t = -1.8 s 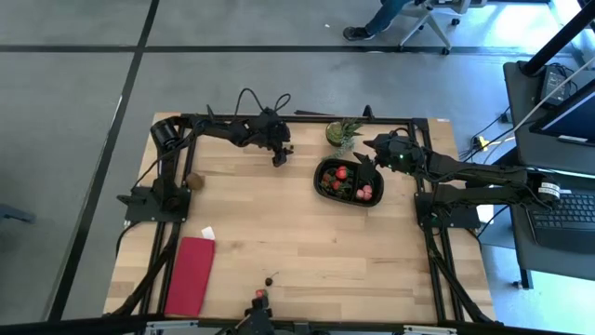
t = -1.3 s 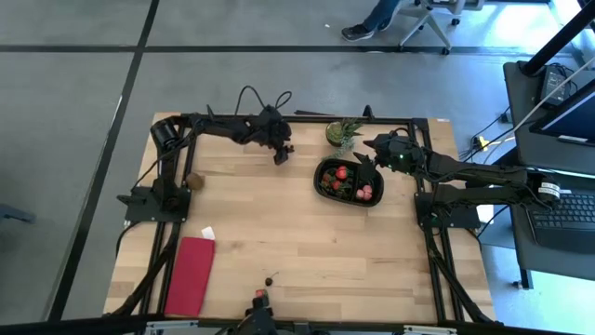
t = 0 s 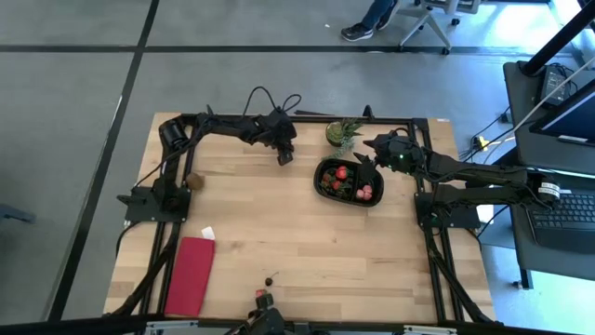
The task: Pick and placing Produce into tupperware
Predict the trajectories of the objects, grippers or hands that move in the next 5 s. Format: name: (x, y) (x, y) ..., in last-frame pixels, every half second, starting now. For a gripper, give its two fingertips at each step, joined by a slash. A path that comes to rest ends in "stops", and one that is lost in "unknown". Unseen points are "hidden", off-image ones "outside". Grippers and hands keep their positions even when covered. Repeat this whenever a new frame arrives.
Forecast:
robot's left gripper: (291, 143)/(293, 149) (292, 145)/(293, 148) (293, 145)/(293, 147) (293, 146)/(293, 147) (298, 145)/(299, 147) (323, 174)/(323, 176) (327, 169)/(327, 173) (328, 167)/(328, 171) (329, 168)/(329, 174) (304, 166)/(304, 175) (254, 169)/(256, 178)

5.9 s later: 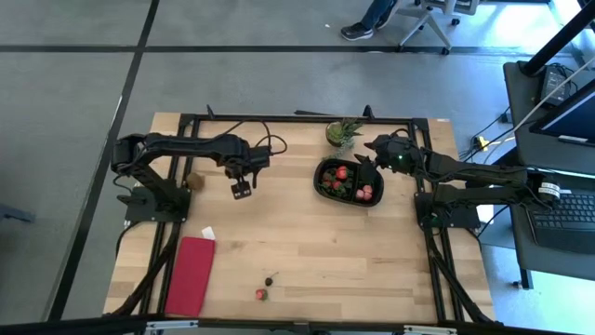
brown kiwi: (194, 181) (194, 181) (194, 181) (194, 181) (194, 182) (195, 183) (195, 184) (196, 185) (202, 189) (211, 195) (275, 179)
robot's left gripper: (235, 169)/(240, 186) (210, 171)/(217, 187) (199, 166)/(208, 182) (191, 172)/(198, 188) (192, 174)/(202, 189) (188, 178)/(196, 194) (189, 179)/(197, 195) (193, 178)/(201, 193) (195, 181)/(201, 191) (207, 194)/(213, 203) (280, 178)/(282, 186)

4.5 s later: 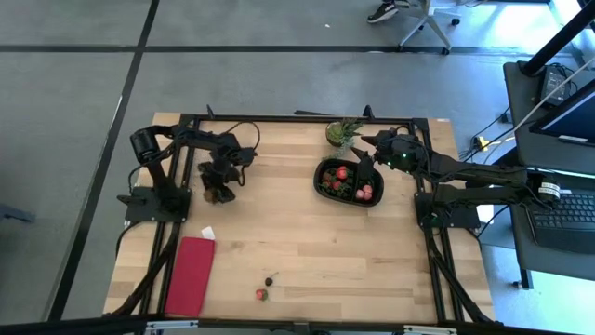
brown kiwi: (211, 195) (275, 179) (325, 165) (334, 169) (333, 170) (333, 173) (332, 182) stops
robot's left gripper: (207, 194)/(213, 203) (280, 178)/(282, 186) (334, 157)/(336, 169) (337, 170)/(339, 181) (336, 170)/(338, 181) (337, 170)/(339, 182) (338, 167)/(338, 185) (284, 185)/(283, 205) (263, 231)/(269, 250) (266, 246)/(275, 265) (263, 260)/(275, 277)

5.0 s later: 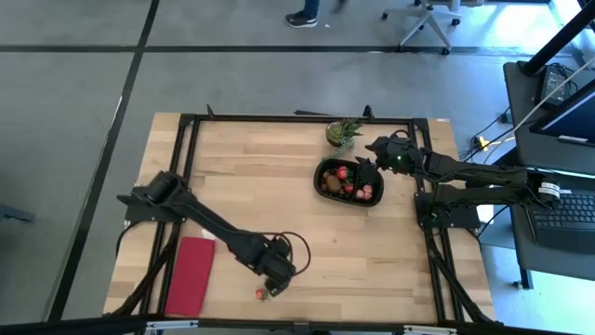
robot's left gripper: (263, 260)/(275, 277) (262, 266)/(273, 284) (261, 268)/(272, 286) (264, 267)/(276, 284) (264, 269)/(274, 283) (262, 268)/(270, 281) (261, 268)/(267, 276) (262, 270)/(266, 275) (266, 266)/(268, 271) (297, 232)/(299, 237) (350, 177)/(351, 183)

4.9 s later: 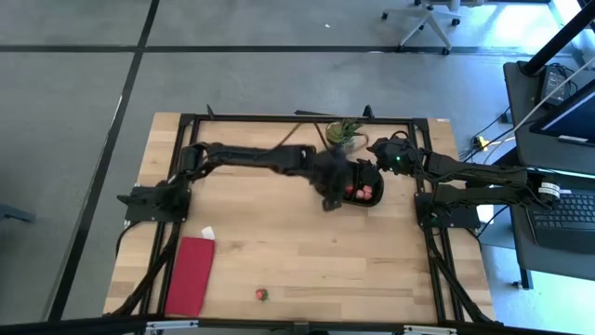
robot's left gripper: (342, 187)/(343, 192) (342, 171)/(344, 176) (341, 170)/(343, 179) (313, 180)/(314, 188) (281, 227)/(281, 235) (268, 270)/(268, 278) (269, 268)/(268, 275) (268, 263)/(268, 278) (266, 264)/(263, 288) (264, 270)/(260, 294) (266, 277)/(260, 301)

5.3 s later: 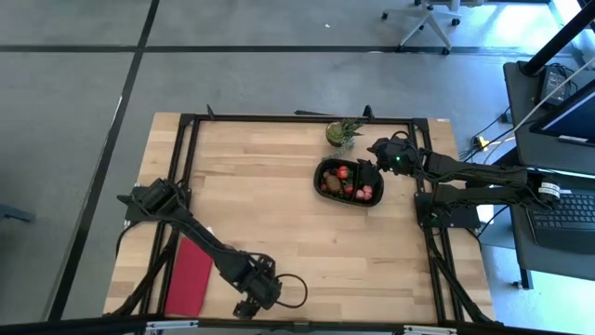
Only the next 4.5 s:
robot's left gripper: (268, 283)/(259, 305) (268, 274)/(261, 297) (267, 277)/(261, 301) (267, 277)/(262, 301) (266, 278)/(262, 297) (268, 280)/(265, 289) (269, 278)/(266, 287) (277, 257)/(275, 265) (312, 204)/(312, 212) (346, 174)/(346, 182)

